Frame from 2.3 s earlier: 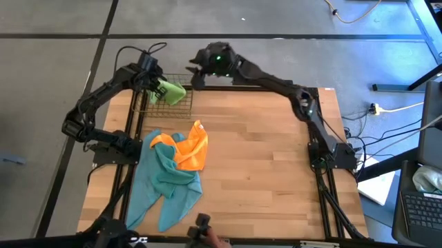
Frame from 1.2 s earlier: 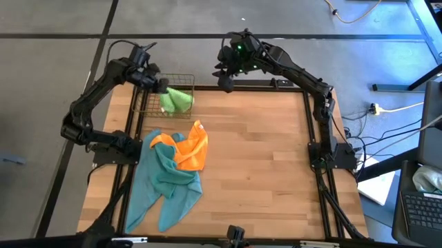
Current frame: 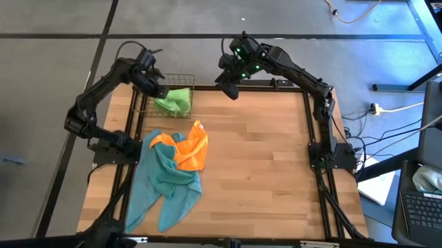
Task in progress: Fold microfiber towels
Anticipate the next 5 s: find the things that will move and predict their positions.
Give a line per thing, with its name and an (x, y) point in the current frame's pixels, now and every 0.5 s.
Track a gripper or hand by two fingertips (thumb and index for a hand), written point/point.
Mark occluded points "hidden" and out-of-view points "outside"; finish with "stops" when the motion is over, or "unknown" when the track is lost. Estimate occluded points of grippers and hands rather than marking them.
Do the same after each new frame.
green microfiber towel: (174, 101) (167, 101) (165, 101) (167, 100) stops
robot's left gripper: (161, 98)/(161, 98) (159, 97)/(159, 97) (155, 96)/(156, 97) (171, 99)/(171, 99) (161, 91)/(162, 92) (157, 90)/(159, 92) (161, 91)/(165, 94) (154, 90)/(159, 94) (155, 95)/(161, 100) stops
robot's right gripper: (214, 88)/(216, 82) (212, 85)/(214, 80) (212, 84)/(213, 79) (213, 86)/(214, 81) (212, 83)/(213, 77) (211, 82)/(213, 77) (211, 82)/(213, 77) (210, 84)/(211, 78) (212, 95)/(212, 89) stops

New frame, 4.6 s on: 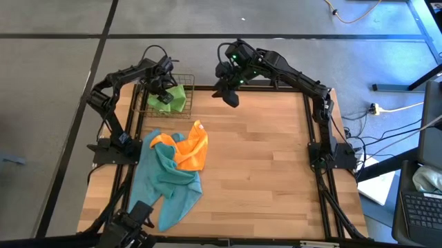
green microfiber towel: (168, 99) (168, 97) (167, 96) (167, 94) (168, 92) (168, 91) (171, 92) (173, 96) (173, 94) (173, 93) (175, 89)
hand on the right: outside outside (210, 229)/(224, 229) (207, 230)/(221, 232) (201, 231)/(215, 237) (197, 232)/(211, 241) (196, 229)/(207, 233) (193, 225)/(203, 223) (191, 229)/(199, 227) (194, 221)/(203, 219) (198, 213)/(206, 211)
robot's left gripper: (155, 95)/(161, 100) (155, 97)/(157, 100) (156, 91)/(156, 91) (158, 87)/(158, 87) (161, 84)/(161, 84) (162, 81)/(162, 81) (160, 78)/(160, 78) (155, 87)/(155, 87) (154, 80)/(154, 80) (156, 83)/(156, 83) (158, 74)/(158, 74)
robot's right gripper: (213, 97)/(213, 90) (211, 95)/(211, 88) (201, 78)/(201, 72) (184, 89)/(183, 82) (180, 96)/(182, 86) (181, 96)/(183, 86) (184, 84)/(184, 83) (181, 88)/(181, 88) (180, 82)/(180, 82) (179, 83)/(180, 83) (187, 75)/(187, 75)

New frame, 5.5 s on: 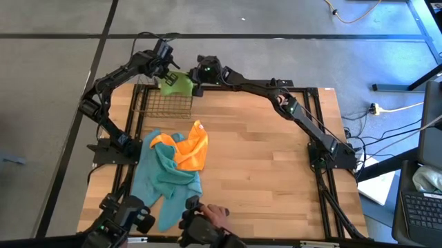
green microfiber towel: (176, 84) (177, 92) (176, 100) (176, 100) (175, 100) (175, 96) (175, 89) (174, 86) (174, 86) (176, 91) (175, 98)
hand on the right: (201, 207)/(210, 205) (199, 213)/(208, 210) (195, 223)/(209, 223) (198, 222)/(210, 223) (200, 222)/(211, 224) (201, 219)/(211, 218) (199, 213)/(207, 212) (199, 209)/(208, 208) (199, 208)/(208, 207) (201, 210)/(211, 211) (202, 218)/(213, 220)
robot's left gripper: (159, 70)/(159, 70) (154, 87)/(154, 87) (153, 94)/(153, 94) (151, 99)/(151, 99) (155, 101)/(155, 101) (154, 93)/(154, 93) (151, 83)/(151, 83) (152, 75)/(152, 75) (152, 79)/(152, 79) (155, 83)/(155, 83) (155, 88)/(155, 88)
robot's right gripper: (187, 73)/(187, 72) (186, 84)/(186, 84) (184, 93)/(184, 92) (182, 96)/(182, 95) (183, 94)/(183, 94) (186, 85)/(186, 84) (184, 79)/(184, 79) (186, 72)/(187, 71) (185, 76)/(185, 75) (186, 83)/(186, 82) (185, 93)/(185, 92)

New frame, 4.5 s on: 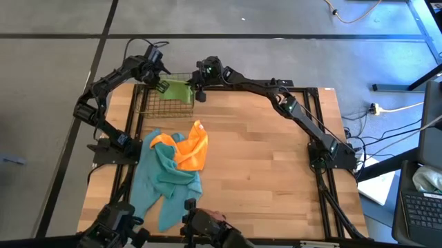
hand on the right: (201, 210)/(211, 211) (202, 218)/(213, 220) (202, 213)/(213, 216) (203, 207)/(213, 209) (207, 228)/(217, 231) outside outside outside outside outside outside
robot's left gripper: (155, 83)/(155, 83) (155, 88)/(155, 88) (159, 88)/(159, 88) (158, 85)/(158, 85) (157, 88)/(157, 88) (157, 88)/(158, 88) (156, 87)/(160, 90) (169, 98)/(173, 102) (169, 116)/(172, 121) (164, 121)/(169, 124) (170, 134)/(173, 139)
robot's right gripper: (186, 83)/(186, 82) (185, 93)/(185, 92) (189, 80)/(189, 79) (189, 76)/(189, 74) (184, 65)/(186, 59) (196, 59)/(198, 53) (199, 65)/(200, 59) (211, 78)/(212, 73) (233, 104)/(234, 99) (222, 121)/(222, 114) (206, 144)/(207, 139)

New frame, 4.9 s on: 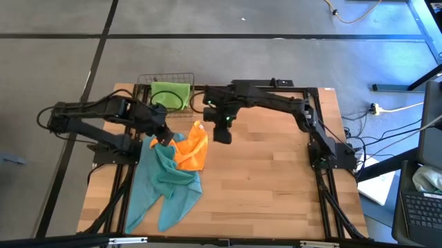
robot's left gripper: (167, 132)/(171, 136) (158, 130)/(161, 135) (151, 124)/(153, 130) stops
robot's right gripper: (214, 142)/(214, 136) (187, 143)/(189, 140) (185, 151)/(188, 148) (190, 170)/(192, 166) (195, 177)/(192, 172) (198, 176)/(195, 171) (197, 175)/(194, 171) (193, 174)/(190, 171) (195, 173)/(194, 172) (197, 172)/(196, 171) (191, 165)/(191, 165)

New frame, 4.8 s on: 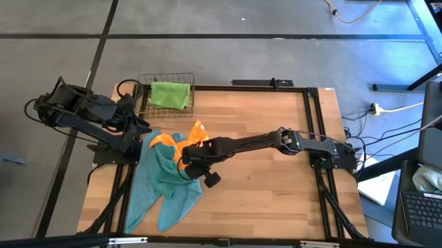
teal microfiber towel: (170, 168) (175, 154) (181, 139) (201, 126) (206, 115) (211, 117) (213, 117) (214, 113) (215, 113) (217, 112) (224, 105)
robot's left gripper: (151, 126)/(152, 131) (152, 126)/(154, 130) (166, 110)/(167, 118) (174, 89)/(178, 97) (190, 84)/(195, 91) (205, 97)/(207, 106) (199, 78)/(203, 86) (186, 74)/(190, 82) (205, 85)/(210, 94) (220, 88)/(226, 96) (220, 78)/(227, 84)
robot's right gripper: (194, 171)/(194, 171) (183, 139)/(183, 139) (192, 111)/(192, 111) (201, 96)/(201, 96) (212, 78)/(212, 78) (212, 81)/(212, 80) (210, 90)/(210, 90) (217, 81)/(217, 81) (218, 82)/(218, 82) (217, 80)/(218, 79) (232, 75)/(232, 75)

